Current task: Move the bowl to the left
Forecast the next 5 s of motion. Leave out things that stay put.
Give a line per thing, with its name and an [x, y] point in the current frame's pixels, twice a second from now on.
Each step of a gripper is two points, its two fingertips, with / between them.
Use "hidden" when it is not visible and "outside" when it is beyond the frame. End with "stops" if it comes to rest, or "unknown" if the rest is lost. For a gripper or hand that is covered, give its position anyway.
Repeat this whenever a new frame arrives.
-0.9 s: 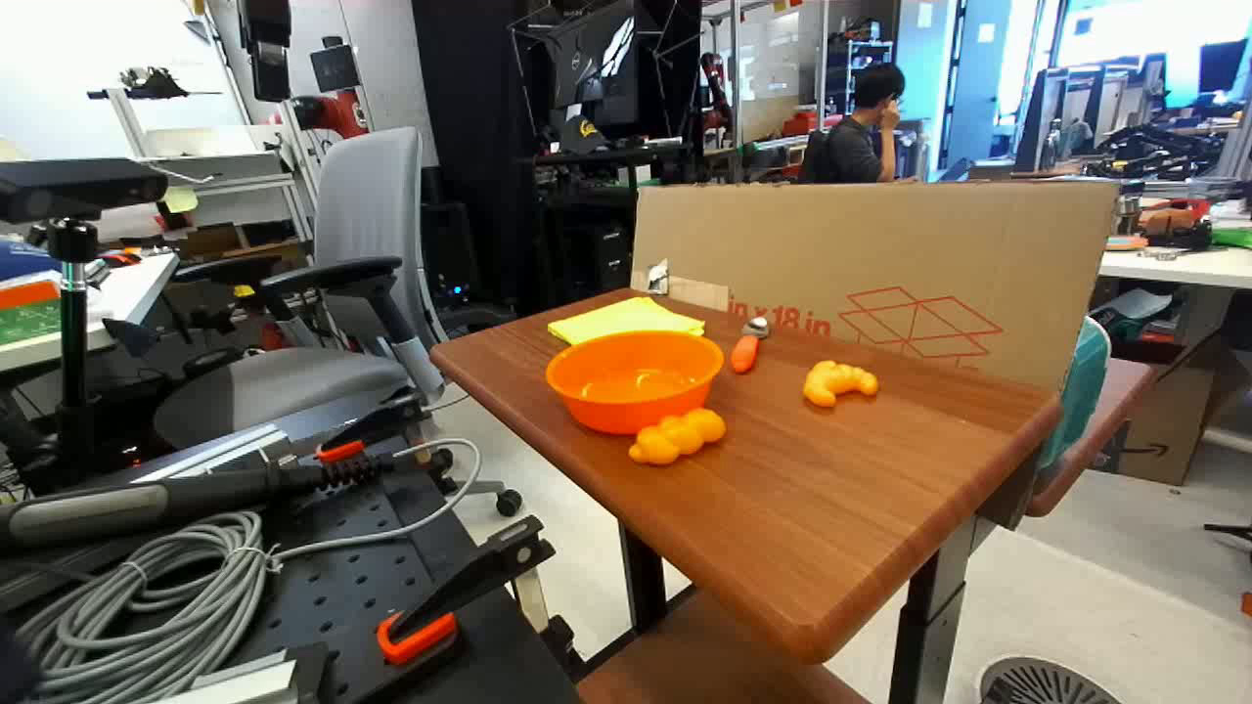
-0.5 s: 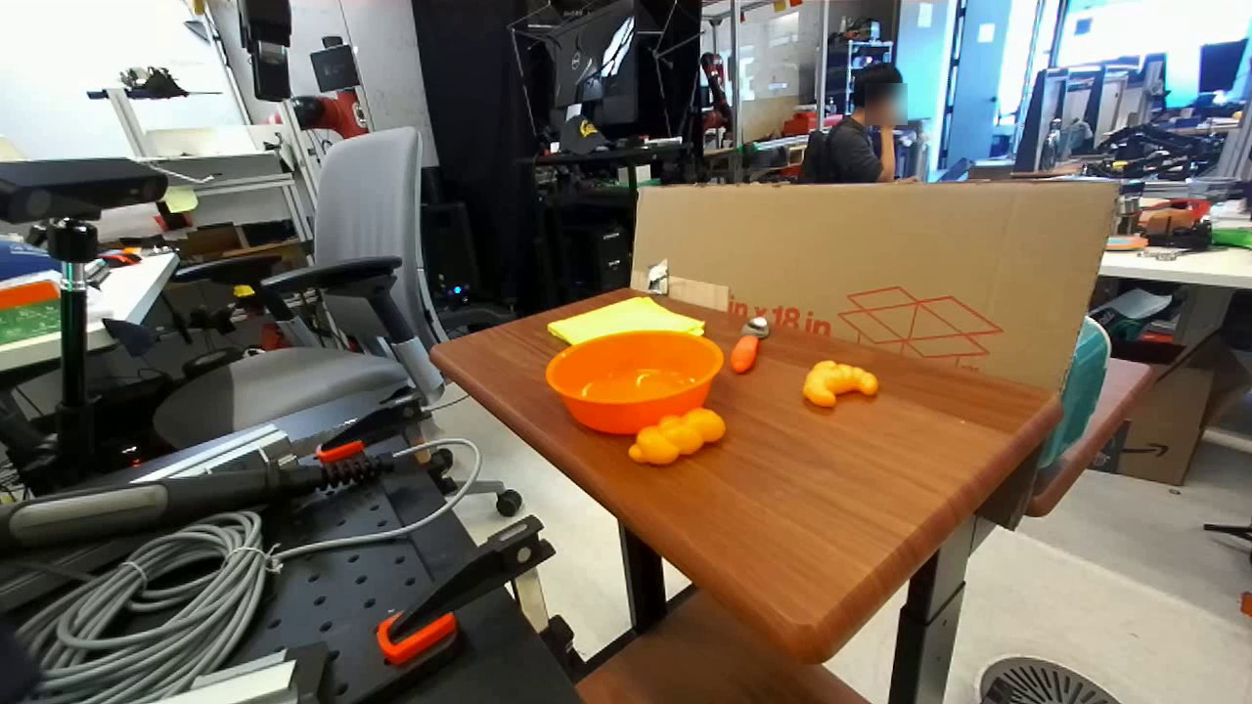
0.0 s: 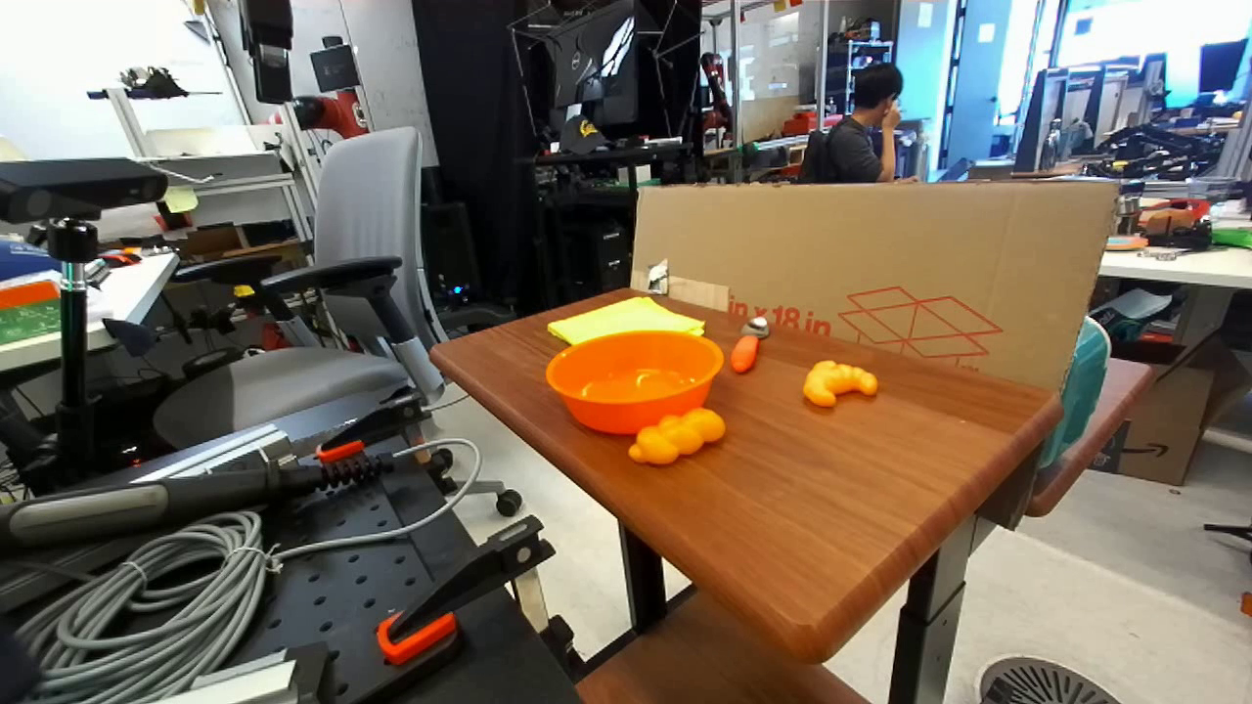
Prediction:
orange plastic bowl: [636, 379] [636, 379] [636, 379] [636, 379] [636, 379] [636, 379] [636, 379] [636, 379] [648, 368] [663, 354] [679, 340]
orange braided toy bread: [677, 436] [677, 436] [677, 436] [677, 436] [677, 436] [677, 436] [677, 436] [677, 436] [684, 439] [692, 444] [700, 448]
gripper: [278, 95]/[273, 99] [330, 131]/[320, 130] [399, 172]/[386, 168] [482, 221]/[464, 204] [559, 312]/[540, 274] [580, 388]/[575, 334] [586, 431]/[591, 372] [604, 445]/[610, 396] [629, 442]/[631, 428] [654, 421]/[654, 416] [674, 377]/[674, 372]

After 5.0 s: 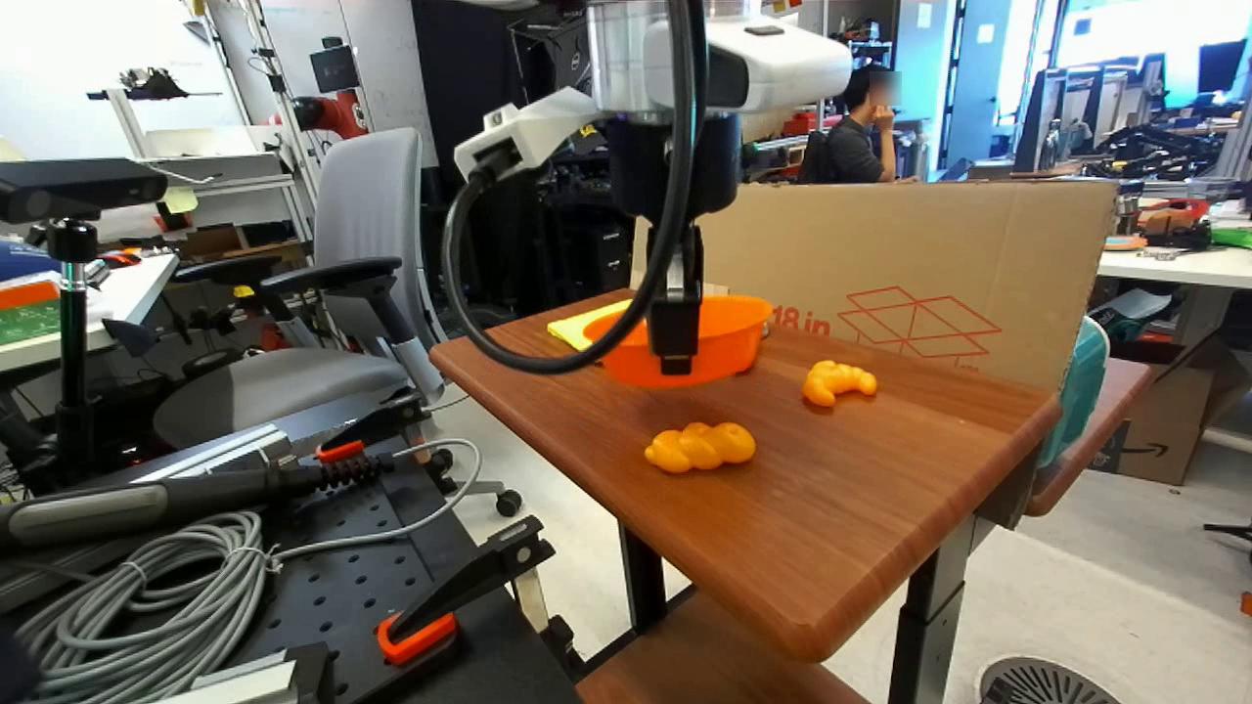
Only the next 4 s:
orange plastic bowl: [679, 340] [636, 251] [585, 206] [569, 209] [596, 238] [617, 273] [632, 299] stops
gripper: [674, 377]/[674, 372] [647, 269]/[646, 266] [584, 215]/[584, 212] [572, 221]/[571, 219] [609, 252]/[608, 250] [631, 294]/[630, 291] [638, 317]/[638, 314] [642, 326]/[637, 309] [646, 317]/[638, 287]

